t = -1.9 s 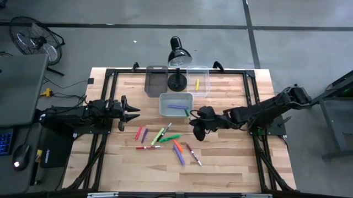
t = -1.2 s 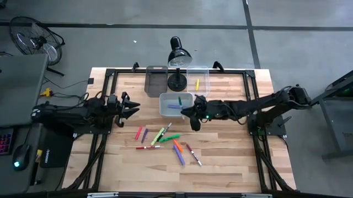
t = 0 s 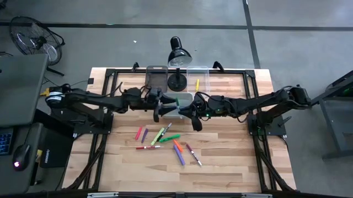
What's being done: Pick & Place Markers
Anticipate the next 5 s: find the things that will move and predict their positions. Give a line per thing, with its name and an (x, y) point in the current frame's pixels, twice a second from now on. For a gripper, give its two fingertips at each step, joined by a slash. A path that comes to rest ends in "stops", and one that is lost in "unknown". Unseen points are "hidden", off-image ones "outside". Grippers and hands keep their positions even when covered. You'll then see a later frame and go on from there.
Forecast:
white marker with green cap: (179, 108) (180, 108) (181, 109) (181, 109) (182, 109) (182, 109) (181, 107) (172, 96) (159, 83) (154, 77) (154, 77)
robot's left gripper: (177, 101)/(177, 108) (185, 104)/(184, 110) (186, 106)/(185, 112) (186, 106)/(185, 110) (185, 108)/(185, 109) (185, 108)/(185, 109) (185, 107)/(185, 108) (174, 95)/(174, 96) (158, 79)/(159, 80) (153, 74)/(154, 74) (153, 72)/(154, 72)
robot's right gripper: (179, 112)/(179, 111) (179, 111)/(179, 110) (179, 111)/(179, 110) (182, 111)/(182, 110) (182, 111)/(182, 110) (182, 112)/(183, 110) (186, 111)/(187, 106) (201, 104)/(203, 100) stops

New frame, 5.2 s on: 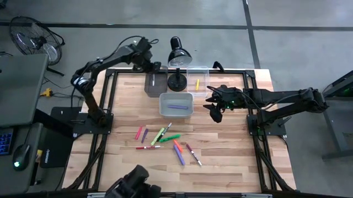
white marker with green cap: (154, 77) (153, 81) (153, 84) (156, 86) (160, 88) stops
robot's left gripper: (155, 73)/(156, 73) (153, 77)/(155, 77) (153, 79)/(156, 79) (152, 78)/(156, 79) (144, 74)/(148, 76) (137, 99)/(140, 102) (134, 125)/(137, 129) (137, 133)/(139, 138) (138, 132)/(140, 137) stops
robot's right gripper: (203, 106)/(205, 101) (204, 108)/(206, 103) (205, 109)/(207, 104) (206, 111)/(207, 106) (206, 111)/(208, 106) (203, 113)/(205, 108) (193, 126)/(194, 121) (185, 141)/(185, 136) (175, 144)/(174, 139) (170, 143)/(169, 138) (170, 142)/(168, 138)

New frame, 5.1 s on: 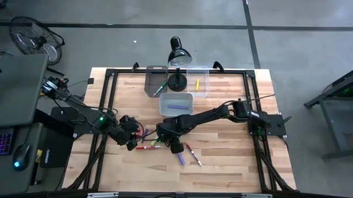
green highlighter: hidden hidden hidden hidden (173, 129) (176, 114) (178, 108) (178, 109) (178, 110) stops
robot's left gripper: (140, 132)/(141, 136) (140, 132)/(141, 137) (139, 133)/(140, 138) (140, 133)/(141, 138) (143, 131)/(145, 136) (147, 125)/(149, 130) (149, 122)/(151, 126) (150, 121)/(153, 124) (151, 121)/(153, 125) (150, 123)/(153, 126) (150, 124)/(152, 128)
robot's right gripper: (169, 143)/(168, 138) (170, 143)/(169, 138) (171, 141)/(171, 139) (172, 136)/(172, 134) (175, 127)/(175, 125) (176, 114)/(176, 111) (177, 103)/(177, 100) (176, 107)/(176, 105) (176, 112)/(176, 110) stops

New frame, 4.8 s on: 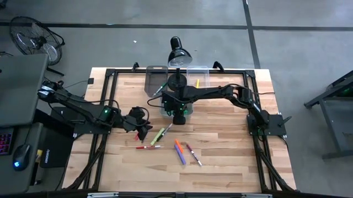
robot's left gripper: (150, 123)/(152, 127) (150, 124)/(152, 128) (150, 124)/(152, 128) (150, 127)/(152, 131) (149, 130)/(150, 134) (149, 130)/(149, 135) stops
robot's right gripper: (176, 114)/(176, 112) (177, 116)/(177, 111) (178, 114)/(178, 108) (183, 130)/(185, 125) (192, 147)/(194, 140) (197, 155)/(200, 148) (196, 157)/(199, 151) (198, 159)/(202, 155) (194, 160)/(198, 155) (195, 159)/(198, 154) (196, 157)/(198, 154)

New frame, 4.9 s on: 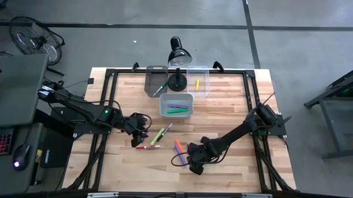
white marker with maroon cap: hidden hidden hidden hidden hidden (181, 113) (176, 111) (171, 109) (167, 107) stops
robot's left gripper: (147, 132)/(148, 136) (147, 132)/(148, 136) (147, 132)/(148, 137) (147, 132)/(148, 137) (148, 132)/(149, 137) (160, 122)/(161, 127) (163, 111)/(164, 117) (167, 107)/(167, 112) (170, 107)/(170, 112) (170, 107)/(170, 110) (170, 108)/(170, 109)
robot's right gripper: (196, 157)/(197, 153) (199, 156)/(200, 156) (200, 151)/(200, 151) (206, 138)/(206, 137) (202, 125)/(202, 124) (184, 117)/(185, 117) (171, 115)/(171, 114) (170, 114)/(170, 113) (169, 111)/(169, 110) stops

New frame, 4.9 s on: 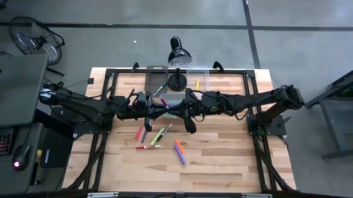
white marker with maroon cap: (167, 107) (167, 107) (168, 100) (165, 91) (159, 86) (156, 81) (155, 78) (156, 80) (155, 84) stops
robot's left gripper: (170, 108)/(170, 109) (170, 107)/(170, 109) (170, 98)/(171, 99) (167, 89)/(167, 90) (158, 85)/(159, 86) (154, 78)/(154, 78) (157, 78)/(158, 78) (156, 75)/(157, 76) (155, 80)/(156, 80) stops
robot's right gripper: (169, 112)/(169, 110) (172, 112)/(172, 107) (196, 109)/(197, 103) (203, 114)/(205, 108) (207, 115)/(208, 110) stops

